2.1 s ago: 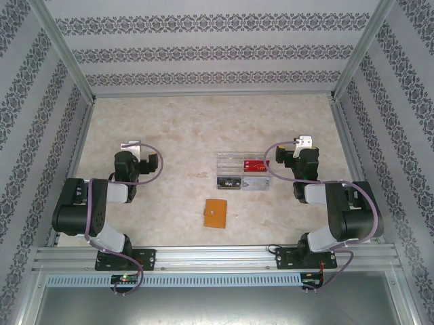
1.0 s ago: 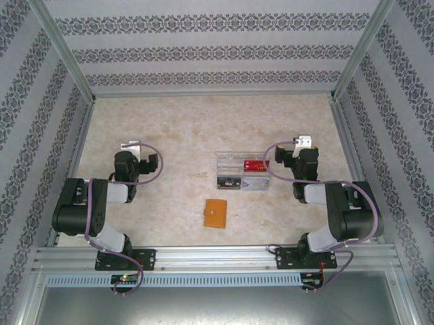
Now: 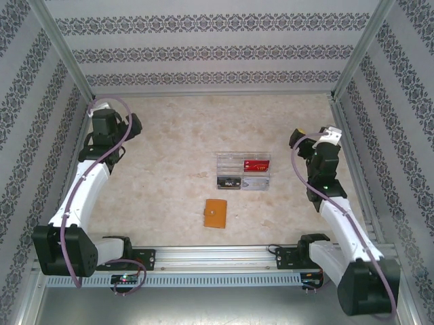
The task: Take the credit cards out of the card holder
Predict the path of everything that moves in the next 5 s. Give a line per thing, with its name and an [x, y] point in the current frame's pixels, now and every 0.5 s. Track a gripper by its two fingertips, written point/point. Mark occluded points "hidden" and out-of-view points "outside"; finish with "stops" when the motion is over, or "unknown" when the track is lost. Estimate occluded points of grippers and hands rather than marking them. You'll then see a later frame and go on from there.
orange card holder: [215, 213] [215, 213] [215, 213] [215, 213] [212, 213] [209, 211] [207, 211] [207, 210] [209, 210] [210, 209] [210, 206]
robot's left gripper: [109, 131]/[132, 120] [145, 164]/[162, 157] [190, 201]/[204, 201] [209, 212]/[219, 213] [208, 213]/[211, 214] [204, 210]/[204, 210] [203, 210]/[203, 210] [204, 209]/[204, 209] [193, 206]/[194, 206] [198, 202]/[198, 202] [201, 197]/[201, 197]
robot's right gripper: [300, 131]/[324, 140] [273, 143]/[296, 150] [256, 169]/[279, 171] [258, 177]/[281, 179] [258, 178]/[281, 180] [240, 187]/[258, 188] [218, 203]/[229, 205] [215, 207]/[217, 208] [219, 206]/[220, 206] [213, 201]/[224, 202] [209, 202]/[222, 203]

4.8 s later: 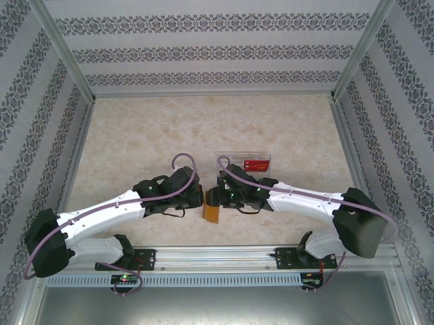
robot's left gripper: [201, 198]/[202, 198] [201, 197]/[201, 197] [195, 197]/[195, 197] [173, 204]/[182, 202] [176, 191]/[187, 188] [187, 196]/[197, 194] [189, 211]/[198, 208] [191, 211]/[200, 209] [197, 210]/[206, 207] [209, 205]/[217, 203] [216, 202]/[221, 201]
robot's right gripper: [209, 200]/[221, 201] [209, 202]/[221, 203] [222, 203]/[224, 203] [225, 206]/[226, 206] [225, 206]/[225, 206] [224, 205]/[225, 205] [223, 206]/[224, 206] [223, 206]/[224, 206] [224, 205]/[224, 205] [223, 204]/[227, 205] [229, 201]/[239, 202]

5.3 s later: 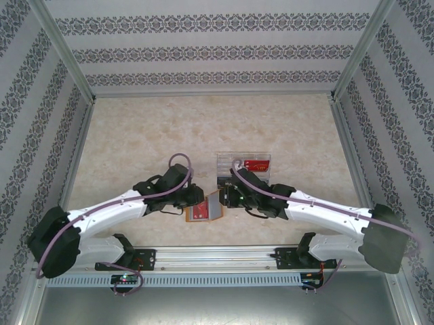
robot's left gripper: [200, 198]/[203, 197] [190, 207]/[192, 207] stops
robot's right gripper: [221, 196]/[227, 196] [207, 207]/[210, 207] stops

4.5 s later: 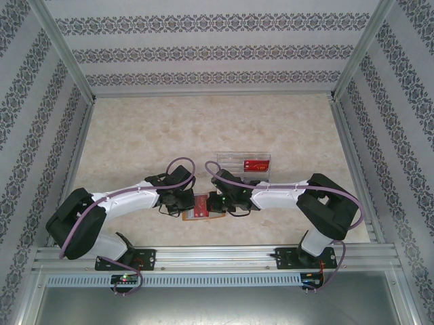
red credit card: [201, 206] [202, 206] [203, 206] [203, 206] [204, 206] [208, 205] [212, 205] [225, 203] [240, 181] hidden hidden
robot's left gripper: [190, 207]/[190, 207] [190, 207]/[190, 207] [190, 207]/[190, 207] [190, 207]/[190, 207] [190, 207]/[190, 207] [190, 207]/[190, 207] [190, 207]/[190, 207] [189, 207]/[190, 207] [180, 196]/[192, 193] [171, 176]/[196, 173] [166, 171]/[191, 169]
robot's right gripper: [208, 207]/[209, 208] [208, 208]/[209, 208] [212, 208]/[213, 208] [207, 207]/[211, 208] [209, 207]/[209, 207] [215, 206]/[215, 207] [218, 206]/[219, 207] [230, 207]/[231, 207] [243, 180]/[244, 180] [255, 167]/[255, 166] [260, 170]/[260, 170]

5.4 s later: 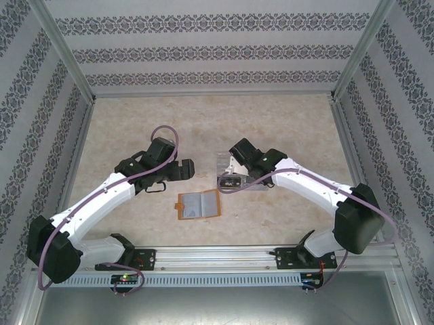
robot's left gripper: [165, 171]/[189, 169] [164, 170]/[188, 168] [164, 170]/[188, 168] [164, 172]/[188, 169] [164, 172]/[188, 169] [164, 171]/[188, 169] [167, 176]/[189, 173] [174, 192]/[183, 190] [180, 198]/[187, 196] [182, 202]/[189, 201] [186, 203]/[194, 201]
robot's right gripper: [258, 166]/[258, 166] [258, 167]/[259, 163] [263, 160]/[265, 153] [257, 164]/[263, 152] [257, 170]/[262, 159] [259, 159]/[266, 148] [240, 166]/[247, 158] [221, 190]/[221, 190] [220, 201]/[221, 201] stops

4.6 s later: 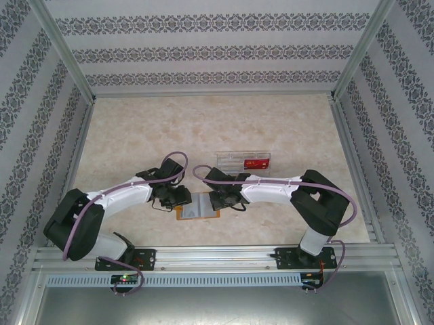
white credit card: hidden hidden hidden [191, 206] [191, 206] [191, 206] [191, 206] [191, 206] [193, 205] [201, 204] hidden
robot's left gripper: [182, 204]/[189, 202] [188, 203]/[196, 200] [190, 201]/[202, 197] [198, 198]/[205, 195] [208, 198]/[214, 196] [188, 193]/[188, 193] [183, 204]/[183, 204] stops
robot's right gripper: [219, 201]/[219, 201] [219, 201]/[219, 201] [219, 201]/[219, 201] [221, 197]/[223, 197] [224, 191]/[228, 191] [206, 193]/[211, 192] [198, 203]/[202, 203] [196, 204]/[199, 205] [198, 203]/[199, 204] [206, 202]/[206, 202] [221, 198]/[222, 198]

